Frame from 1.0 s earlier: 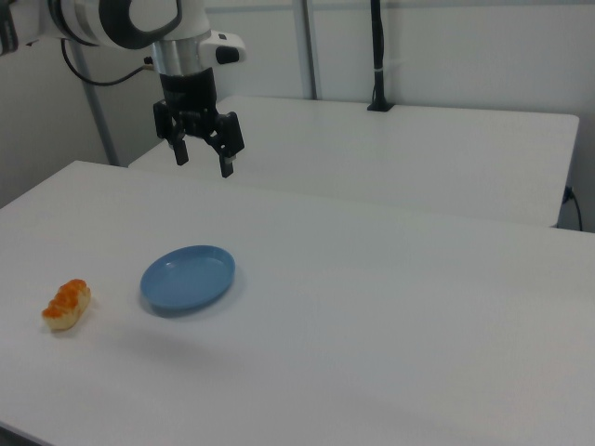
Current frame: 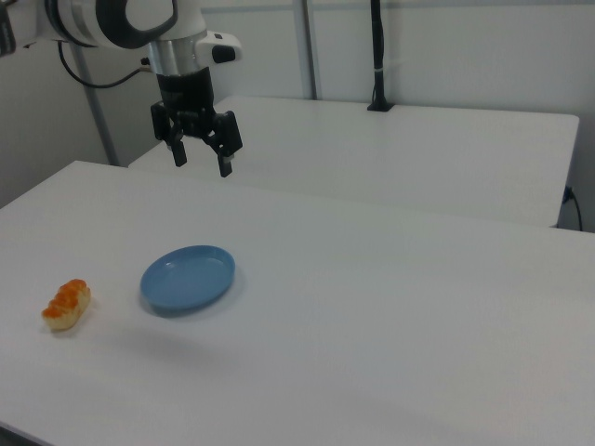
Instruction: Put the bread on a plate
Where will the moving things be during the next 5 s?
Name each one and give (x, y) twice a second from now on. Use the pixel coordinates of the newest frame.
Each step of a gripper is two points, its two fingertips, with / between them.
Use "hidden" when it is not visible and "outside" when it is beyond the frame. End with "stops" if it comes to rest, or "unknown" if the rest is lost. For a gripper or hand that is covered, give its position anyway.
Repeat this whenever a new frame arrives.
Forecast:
orange-topped bread roll: (67, 305) (67, 305) (67, 305) (67, 305) (67, 305) (67, 305) (80, 292) (94, 278) (122, 272) (162, 272) (202, 271)
gripper: (224, 175)/(184, 166) (224, 176)/(183, 167) (201, 185)/(159, 178) (148, 220)/(105, 216) (71, 278)/(28, 279) (78, 311)/(42, 313) (86, 316)/(59, 318) (88, 298)/(67, 299) (160, 258)/(138, 259) (204, 268)/(179, 267) (211, 241)/(180, 240)

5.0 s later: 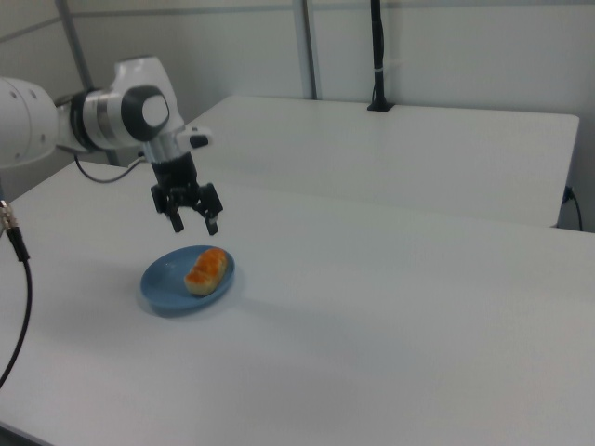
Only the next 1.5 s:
gripper: (213, 234)/(181, 233) (208, 178)/(170, 172) (215, 184)/(177, 175) (218, 182)/(177, 172)

